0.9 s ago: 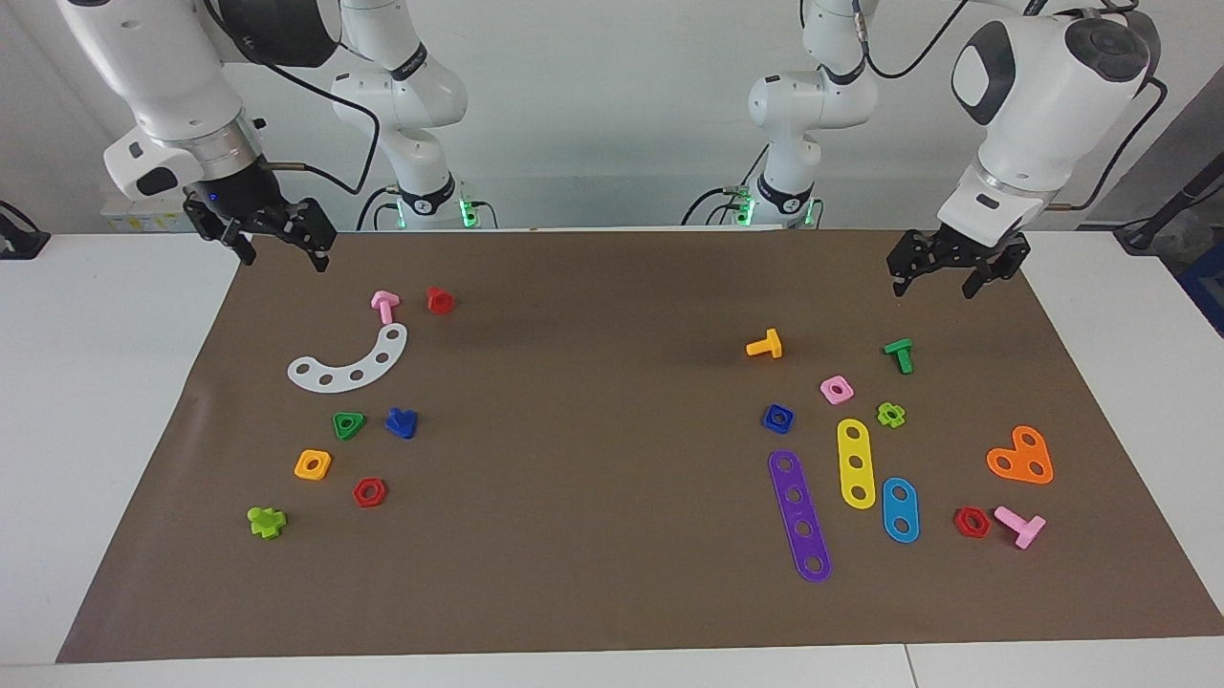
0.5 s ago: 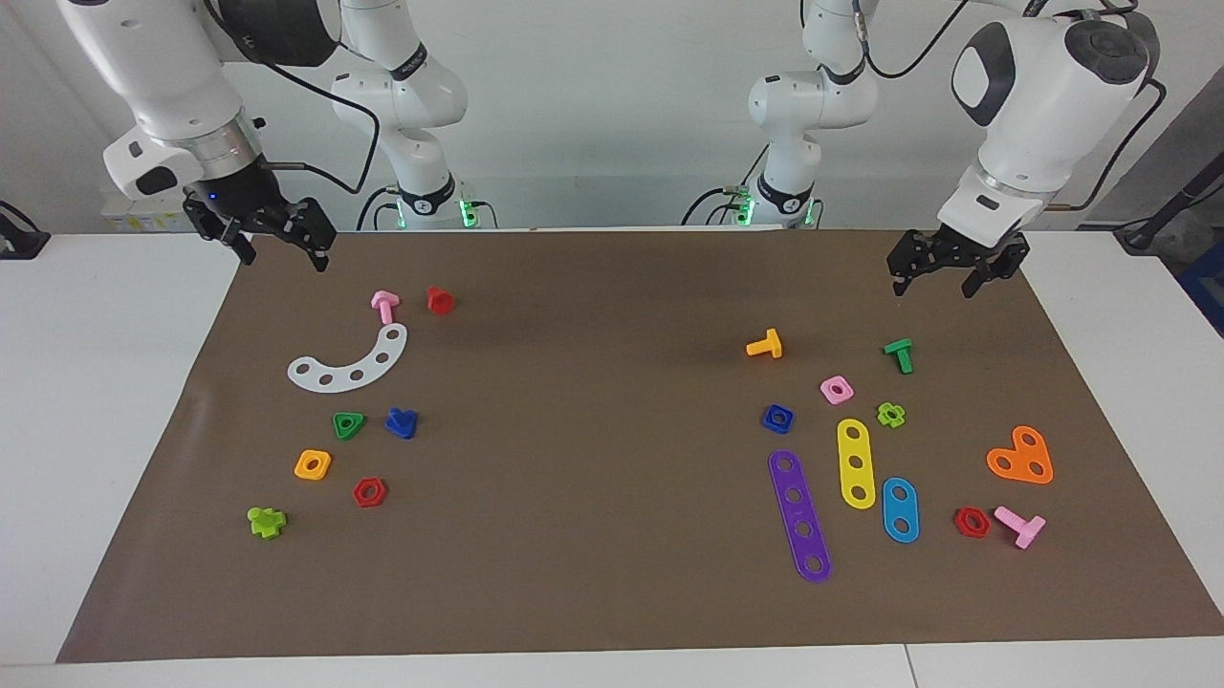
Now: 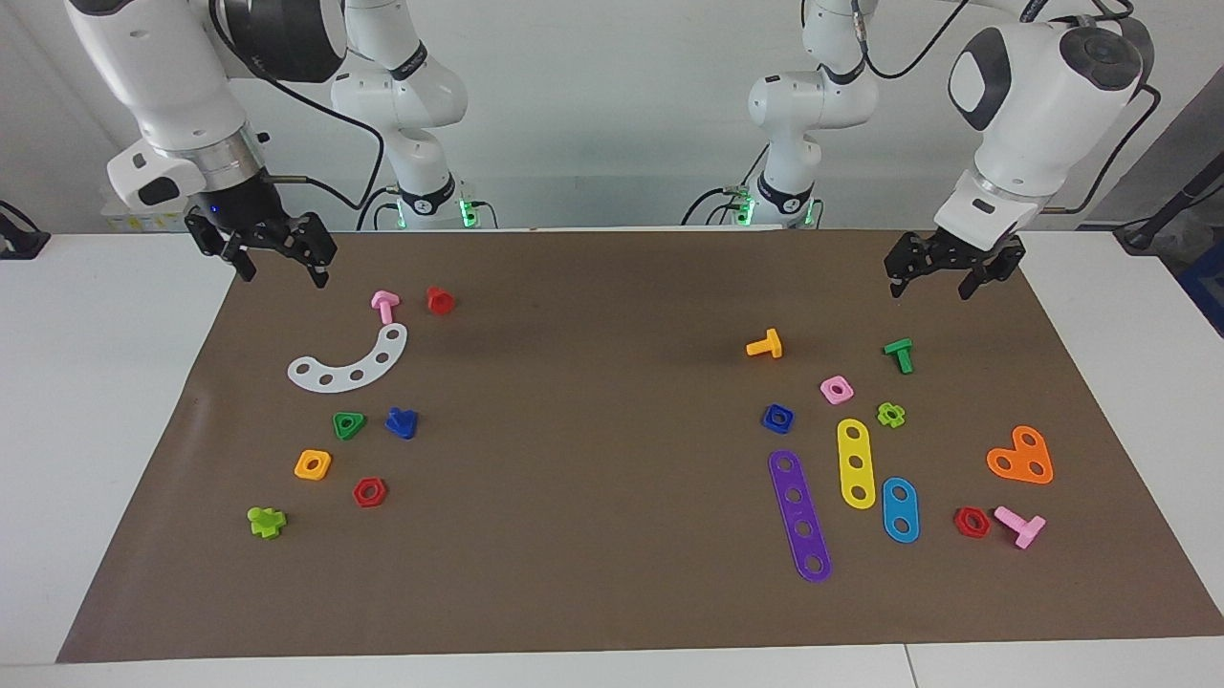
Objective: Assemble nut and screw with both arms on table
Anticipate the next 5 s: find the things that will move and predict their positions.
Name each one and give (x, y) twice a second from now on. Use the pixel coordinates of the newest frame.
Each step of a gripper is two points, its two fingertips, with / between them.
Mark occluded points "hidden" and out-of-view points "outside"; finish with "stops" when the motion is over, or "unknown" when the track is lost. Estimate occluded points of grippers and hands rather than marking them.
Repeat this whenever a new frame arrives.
blue screw: (402, 422) (402, 422) (402, 422) (402, 422) (402, 422) (402, 422) (418, 426) (534, 425) (608, 427) (626, 428) (627, 425)
robot's left gripper: (901, 291)/(964, 292) (876, 317)/(937, 320) (819, 370)/(875, 381) (795, 392)/(846, 411) (772, 399)/(818, 419) (764, 404)/(804, 423) (760, 408)/(797, 426) (761, 410)/(793, 425) (765, 413)/(789, 424) (767, 411)/(790, 422) (768, 400)/(793, 409)
robot's right gripper: (252, 275)/(320, 281) (296, 362)/(359, 365) (370, 415)/(426, 411) (376, 423)/(410, 418) (381, 424)/(410, 419) (391, 423)/(404, 421) (389, 426)/(401, 425) (510, 417)/(522, 416) (611, 428)/(622, 429) (623, 425)/(633, 425) (608, 425)/(644, 426)

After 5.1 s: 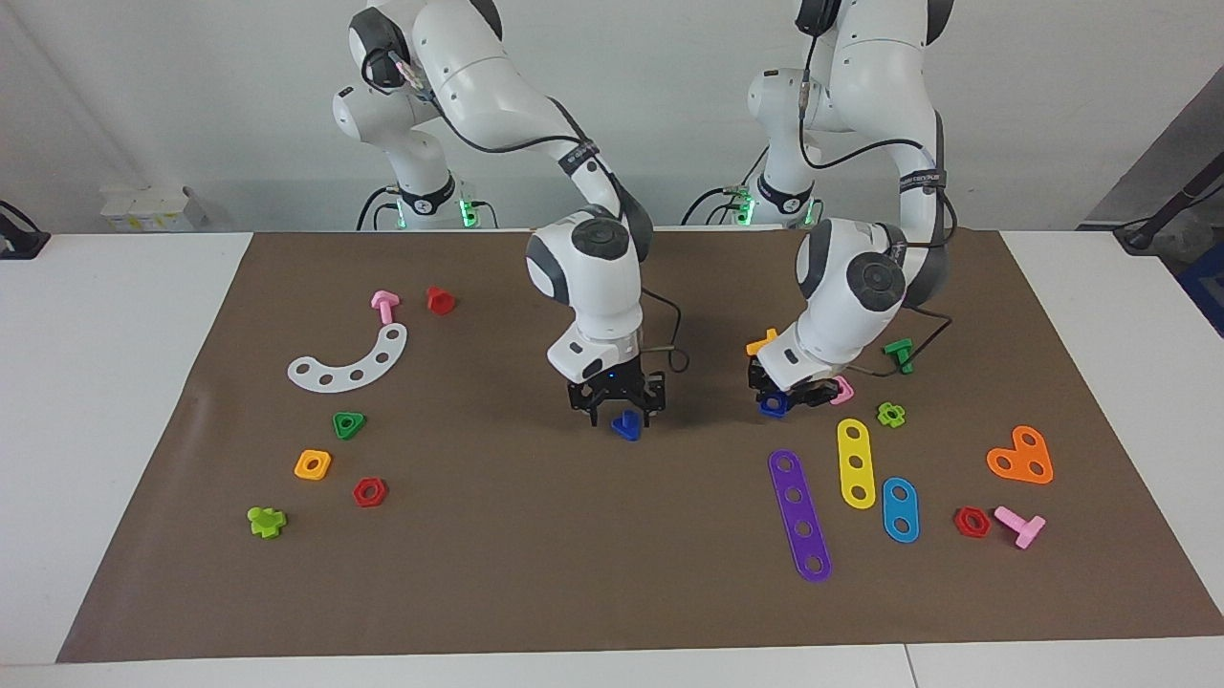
blue square nut: (773, 405) (716, 402) (664, 409) (637, 405) (632, 407) (628, 413) stops
robot's left gripper: (761, 399)/(786, 407) (703, 400)/(730, 402) (649, 407)/(675, 407) (622, 401)/(648, 401) (616, 403)/(642, 403) (614, 408)/(640, 408) (617, 418)/(642, 417) (615, 422)/(644, 421) (609, 421)/(657, 420) (731, 444)/(782, 433) (882, 391)/(939, 378)
robot's right gripper: (596, 424)/(643, 425) (434, 370)/(498, 378) (264, 304)/(331, 313) (263, 264)/(330, 272) (262, 263)/(330, 268) stops

